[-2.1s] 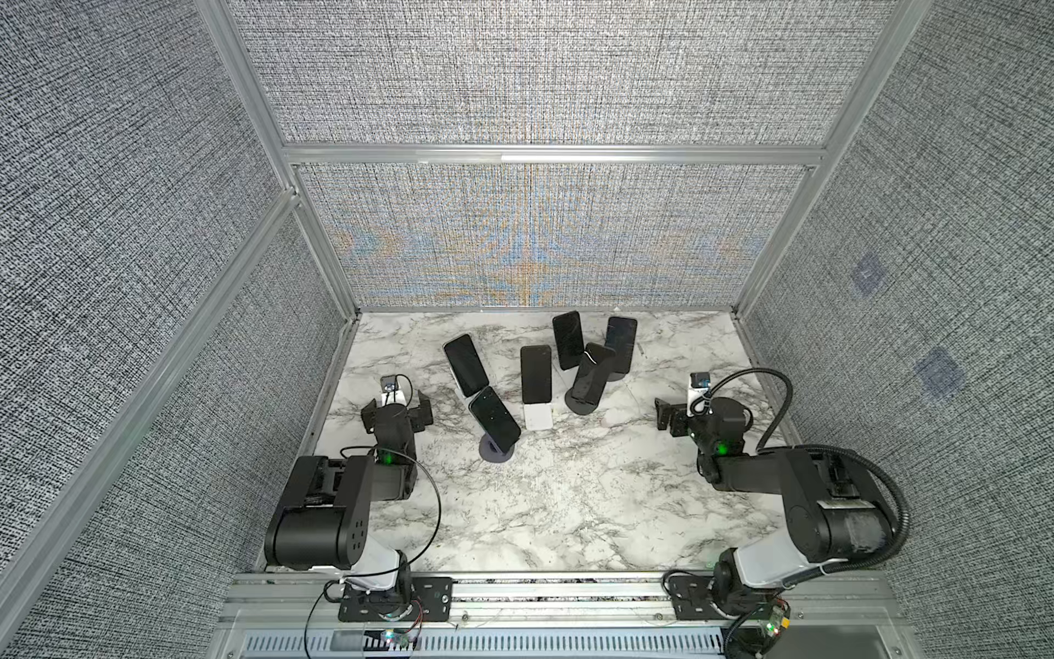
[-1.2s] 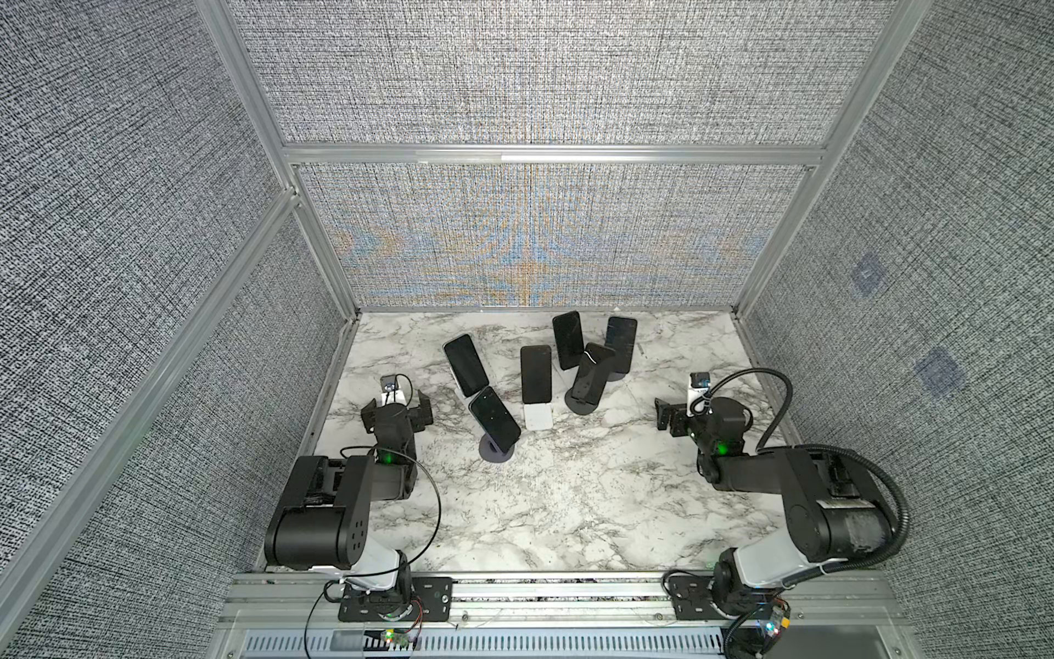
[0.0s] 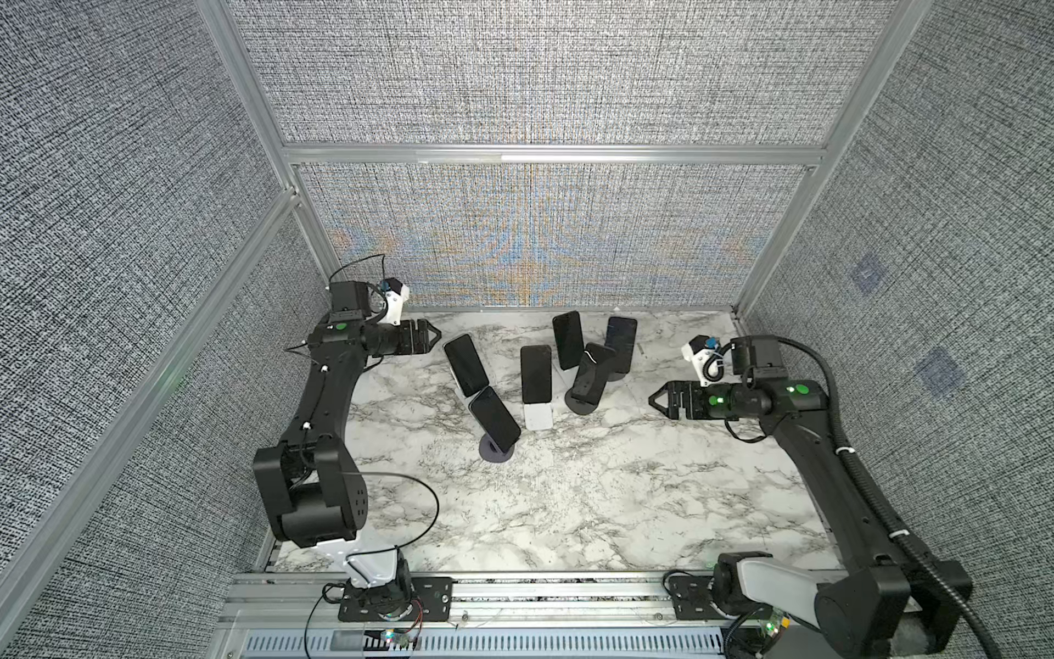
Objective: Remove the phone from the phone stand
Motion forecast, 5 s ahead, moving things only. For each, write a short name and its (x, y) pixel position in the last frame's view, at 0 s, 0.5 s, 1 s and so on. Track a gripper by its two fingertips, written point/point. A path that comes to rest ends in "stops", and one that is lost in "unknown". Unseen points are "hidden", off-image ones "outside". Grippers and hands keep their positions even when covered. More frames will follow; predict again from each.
black smartphone: (466, 364) (466, 364) (466, 364) (464, 357) (460, 340) (489, 360) (511, 378) (530, 395) (534, 397) (534, 396) (544, 405)
robot's left gripper: (411, 337)/(440, 335) (438, 342)/(457, 340) (448, 345)/(458, 344) (455, 344)/(456, 344) (445, 324)/(447, 324) (470, 330)/(472, 330) (509, 372)/(510, 371) (517, 371)/(519, 370) (519, 369)/(521, 369) (519, 370)/(521, 369) (501, 359)/(513, 355)
robot's right gripper: (650, 401)/(684, 401) (648, 412)/(678, 411) (643, 415)/(670, 412) (647, 418)/(676, 415) (646, 418)/(674, 413) (625, 414)/(652, 402) (546, 421)/(574, 395) (514, 411)/(541, 392) (514, 404)/(536, 390) (516, 402)/(535, 390) (524, 395)/(545, 386)

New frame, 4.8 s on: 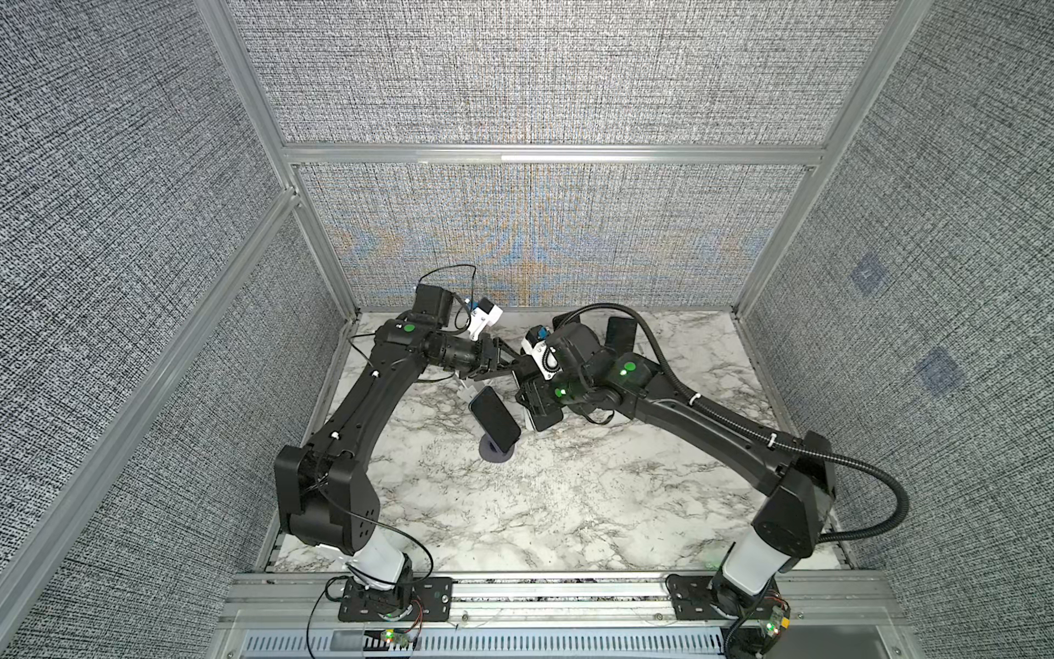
black smartphone: (537, 392) (558, 432) (551, 468) (545, 475) stops
robot's left gripper: (514, 369)/(525, 364) (463, 356)/(479, 354) (452, 365)/(470, 366) (452, 368)/(470, 368) (451, 368)/(469, 368) (451, 368)/(470, 369) (451, 371)/(475, 373) (466, 388)/(489, 385) (472, 403)/(488, 398) (475, 406)/(486, 402) (481, 406)/(484, 405)
robot's right gripper: (518, 397)/(539, 387) (541, 432)/(565, 429) (533, 470)/(558, 471) (524, 478)/(548, 480) (523, 480)/(547, 481) (520, 480)/(550, 481) (520, 475)/(552, 474) (539, 464)/(576, 452) (573, 440)/(607, 431) stops

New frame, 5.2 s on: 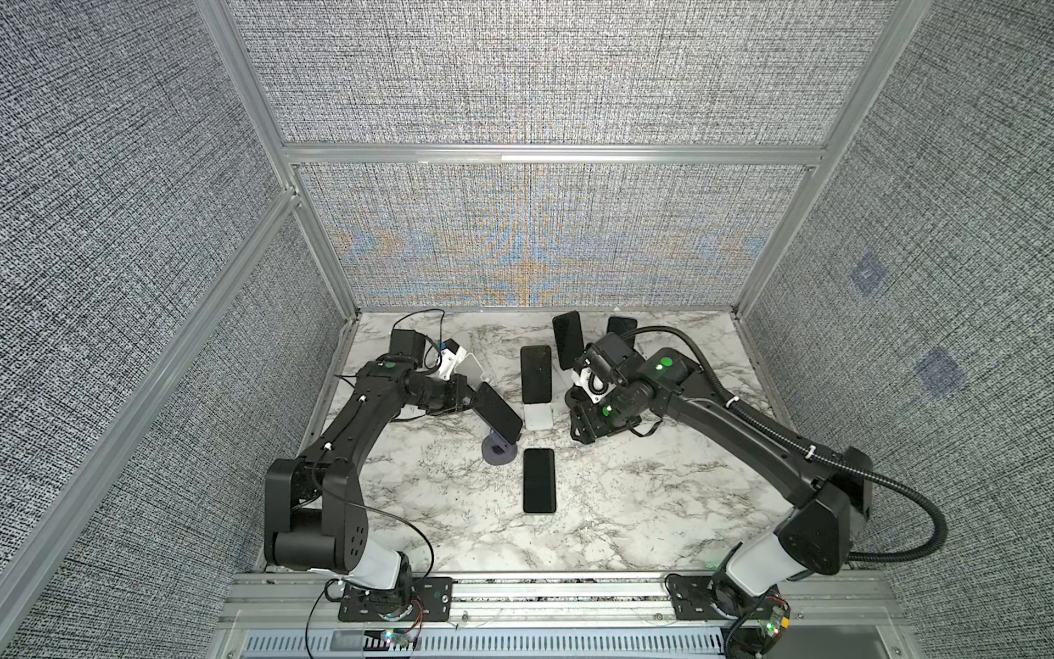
black smartphone: (497, 412) (502, 394) (529, 412) (536, 419) (537, 421) (538, 422) (552, 428) (581, 453) (587, 477) (575, 479) (575, 479)
robot's left gripper: (480, 402)/(483, 402) (485, 380)/(488, 380) (510, 398)/(512, 398) (515, 399)/(516, 398) (516, 401)/(517, 400) (517, 400)/(518, 399) (516, 398)/(520, 395) (504, 378)/(510, 374) (493, 381)/(502, 379) stops
robot's right gripper: (573, 436)/(601, 426) (553, 437)/(576, 418) (530, 433)/(554, 407) (522, 434)/(544, 409) (524, 429)/(540, 411) (523, 428)/(541, 411) (530, 431)/(549, 416) (571, 456)/(595, 450) (567, 478)/(592, 480) (556, 481)/(580, 482) (557, 481)/(581, 482)

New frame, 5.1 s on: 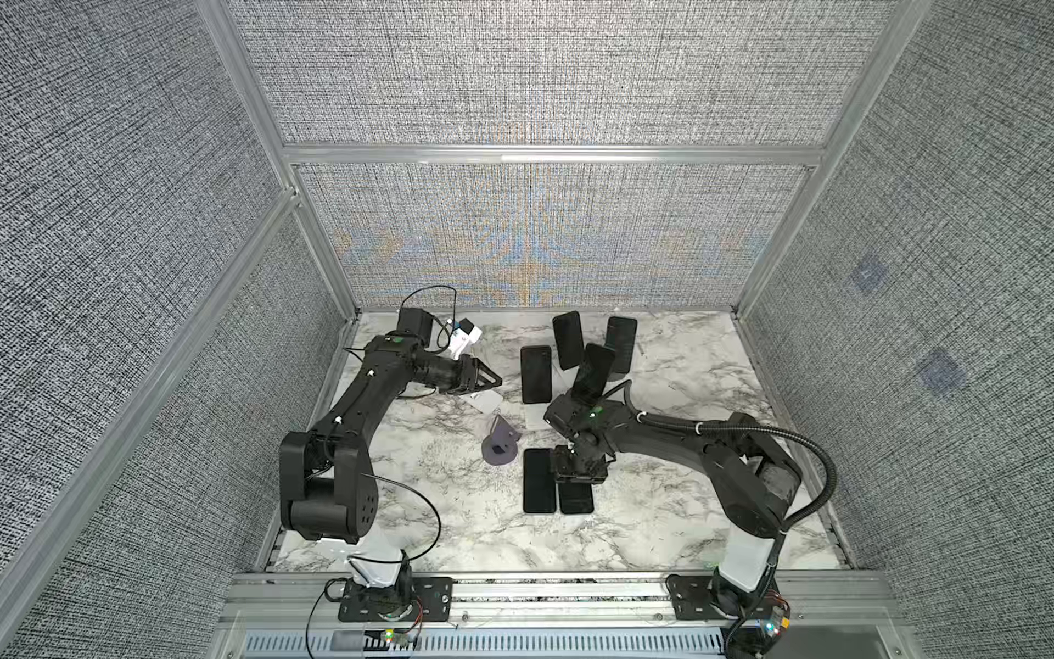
robot's left gripper: (491, 385)/(501, 382) (491, 386)/(501, 383) (491, 386)/(501, 383) (491, 387)/(501, 384) (491, 387)/(501, 384) (490, 387)/(501, 384) (491, 386)/(502, 384) (497, 354)/(510, 354) (513, 344)/(529, 348) (528, 352)/(538, 355) (536, 356)/(537, 356)
robot's right gripper: (558, 480)/(581, 481) (557, 480)/(580, 482) (556, 480)/(583, 482) (554, 480)/(583, 482) (554, 479)/(583, 482) (552, 478)/(580, 481) (572, 457)/(601, 459) (609, 430)/(632, 433) (617, 436)/(635, 435) (617, 445)/(635, 445) (614, 449)/(632, 449)

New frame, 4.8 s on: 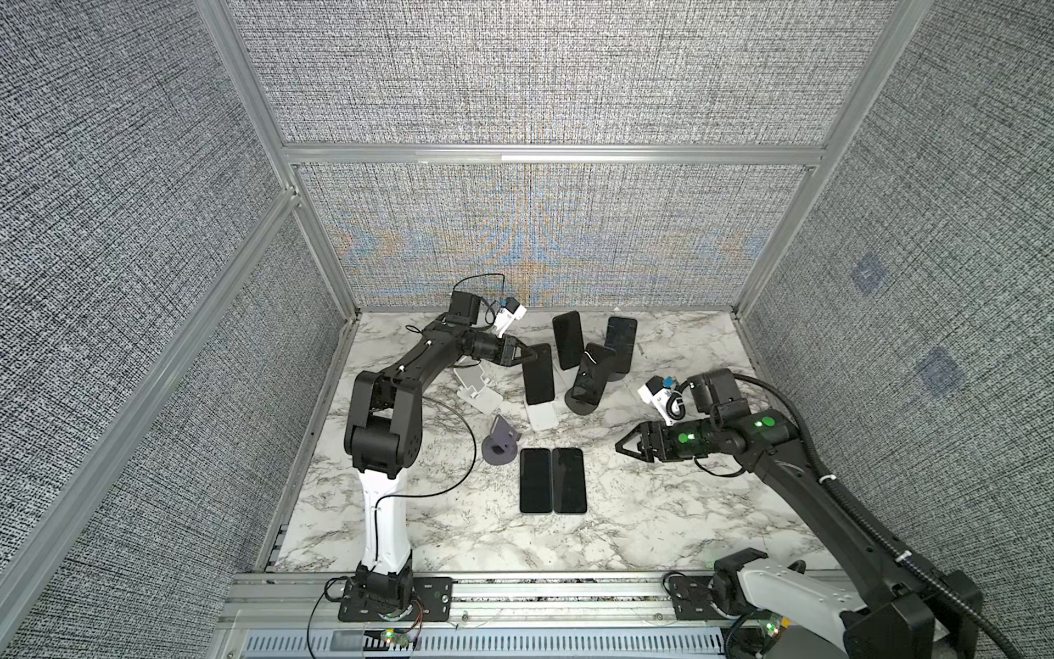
black smartphone: (538, 374) (538, 372) (537, 369) (534, 376) (544, 390) (561, 410) (568, 416) (571, 420) (576, 421) (593, 428) (627, 458)
robot's left gripper: (534, 355)/(537, 356) (535, 357)/(536, 357) (530, 351)/(532, 351) (521, 347)/(523, 347) (533, 389)/(535, 388) (549, 395)/(550, 394) (556, 399)/(557, 397) (558, 398)/(559, 396) (558, 398)/(563, 392) (547, 388)/(556, 379) (521, 365)/(539, 366)
robot's right gripper: (616, 448)/(634, 448) (613, 448)/(630, 448) (613, 443)/(629, 442) (595, 427)/(615, 421) (569, 418)/(594, 407) (549, 434)/(577, 420) (555, 431)/(584, 415) (559, 430)/(579, 419) (560, 429)/(581, 419) (576, 428)/(598, 421) (611, 468)/(636, 465)

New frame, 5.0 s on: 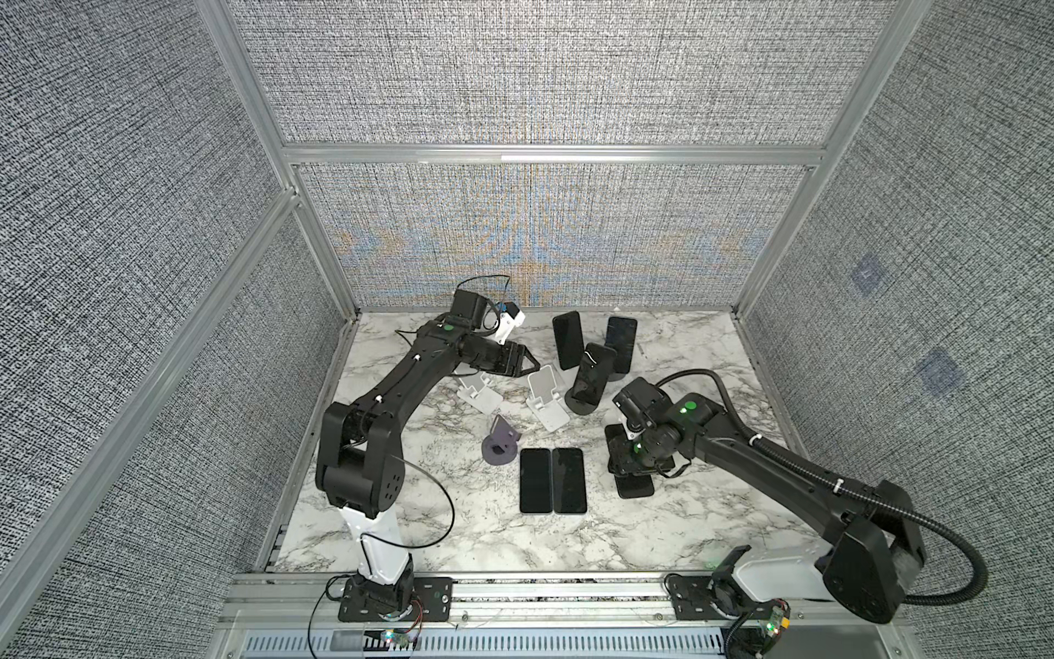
black smartphone: (629, 460) (627, 468) (626, 465) (621, 471) (611, 477) (607, 478) (606, 480) (606, 481) stops
white phone stand: (547, 399) (547, 399) (552, 395) (528, 367) (508, 363) stops
robot's left gripper: (521, 365)/(539, 367) (531, 371)/(543, 374) (540, 371)/(541, 372) (511, 337)/(512, 337) (496, 338)/(498, 338) (485, 338)/(499, 338) (483, 329)/(500, 329) (480, 339)/(498, 339) (485, 338)/(503, 339) (501, 362)/(519, 362) (502, 358)/(521, 359)
robot's right gripper: (611, 469)/(636, 467) (609, 475)/(633, 475) (608, 472)/(632, 472) (604, 480)/(628, 479) (594, 484)/(617, 483) (590, 488)/(614, 488) (589, 488)/(615, 489) (586, 488)/(616, 488) (611, 483)/(634, 485) stops

